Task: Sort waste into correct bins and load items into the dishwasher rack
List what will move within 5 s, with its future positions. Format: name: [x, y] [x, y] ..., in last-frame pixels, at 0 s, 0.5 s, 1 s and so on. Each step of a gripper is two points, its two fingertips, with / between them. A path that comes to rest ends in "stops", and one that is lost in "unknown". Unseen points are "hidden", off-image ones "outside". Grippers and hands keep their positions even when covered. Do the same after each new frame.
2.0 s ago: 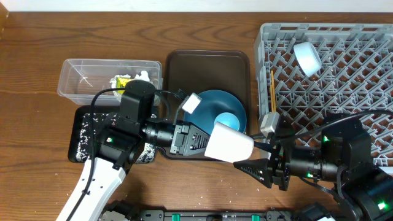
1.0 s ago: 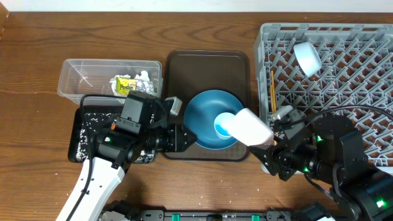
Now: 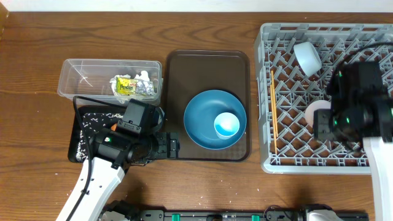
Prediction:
robot's left gripper: [151, 149]/[178, 147] [150, 150]/[179, 147] [150, 150]/[179, 147] [150, 150]/[179, 147] [150, 150]/[179, 147] [150, 150]/[179, 147] [150, 150]/[179, 147] [150, 150]/[179, 147] [150, 148]/[180, 145] [152, 143]/[181, 140] [157, 138]/[185, 133]
robot's right gripper: [316, 128]/[338, 129] [312, 115]/[332, 116] [322, 113]/[342, 116] [317, 117]/[336, 121] [313, 119]/[333, 122] [309, 118]/[337, 123] [306, 116]/[340, 122] stops

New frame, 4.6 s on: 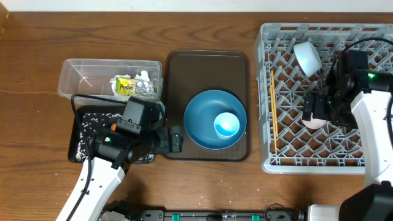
light blue cup: [227, 125] [227, 125] [227, 125] [227, 125] [227, 125] [227, 125] [227, 125] [226, 125] [225, 124] [225, 122] [230, 115]
robot's left gripper: [153, 141]/[182, 139] [159, 138]/[186, 132] [175, 139]/[200, 134] [200, 132]/[219, 130] [207, 126]/[221, 124] [208, 125]/[217, 123] [209, 125]/[216, 123] [210, 124]/[215, 123] [212, 125]/[213, 124] [213, 122]/[213, 122] [215, 115]/[215, 114]

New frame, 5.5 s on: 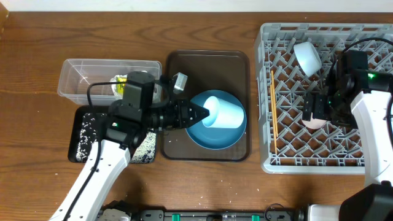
light blue cup: [223, 114] [225, 118] [224, 119] [225, 121] [225, 123] [226, 125] [228, 129] stops
robot's left gripper: [208, 113]/[208, 113] [209, 117]/[209, 117] [209, 118]/[209, 118] [209, 118]/[209, 118] [209, 119]/[209, 119] [211, 122]/[212, 122] [215, 126]/[215, 126] stops
robot's right gripper: [306, 116]/[340, 122] [306, 116]/[340, 122] [306, 116]/[340, 122] [304, 109]/[338, 117] [264, 116]/[279, 120] [259, 144]/[267, 133] [256, 145]/[263, 130] [243, 153]/[244, 133] [238, 149]/[238, 134] [237, 144]/[236, 127] [236, 141]/[236, 127]

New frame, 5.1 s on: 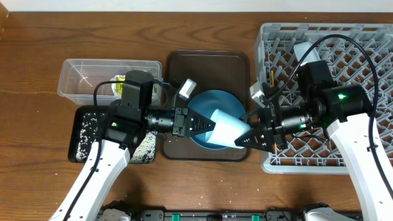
light blue cup: [228, 130] [225, 125] [227, 117] [261, 104] [292, 99] [305, 97] [303, 96] [299, 98] [296, 100] stops
robot's left gripper: [216, 127]/[216, 127] [213, 132]/[214, 131] [210, 130]/[214, 129] [194, 134]/[203, 132] [166, 130]/[190, 124] [161, 129]/[187, 122] [160, 129]/[187, 122] [160, 129]/[187, 122] [160, 129]/[187, 122] [149, 119]/[178, 112] [125, 115]/[155, 105]
robot's right gripper: [236, 140]/[235, 125] [233, 130]/[233, 115] [237, 119]/[240, 105] [265, 102]/[276, 98] [293, 98]/[310, 99] [305, 96]/[324, 98] [300, 94]/[317, 96] [290, 95]/[321, 99] [290, 95]/[323, 98] [228, 114]/[257, 104] [198, 132]/[225, 118]

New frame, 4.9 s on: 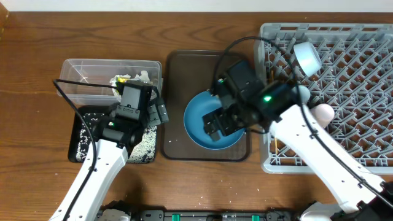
blue plate: [215, 119] [215, 119] [215, 119] [214, 120] [209, 113] [206, 98] [259, 60] [297, 59] [334, 58] [353, 67] [361, 84]
robot's left gripper: [127, 115]/[157, 106] [116, 112]/[148, 102] stops
robot's right gripper: [204, 131]/[231, 117] [181, 139]/[205, 124] [184, 142]/[195, 136] [187, 141]/[193, 137] [185, 126]/[185, 126] [185, 101]/[185, 101] [266, 60]/[266, 60] [344, 46]/[344, 46] [348, 52]/[348, 52] [366, 59]/[366, 59] [391, 98]/[392, 108]

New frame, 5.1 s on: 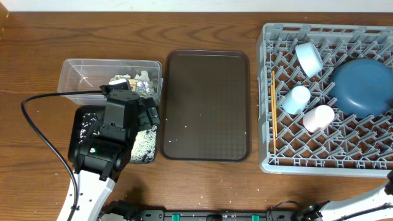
robot's right gripper: outside [391, 92]/[390, 120] [326, 62]/[355, 75] [272, 75]/[297, 75] [258, 95]/[266, 95] [261, 100]/[269, 100] [265, 103]/[268, 103] [266, 104]/[268, 104] [266, 104]/[268, 104] [265, 106]/[273, 105] [265, 110]/[267, 110]

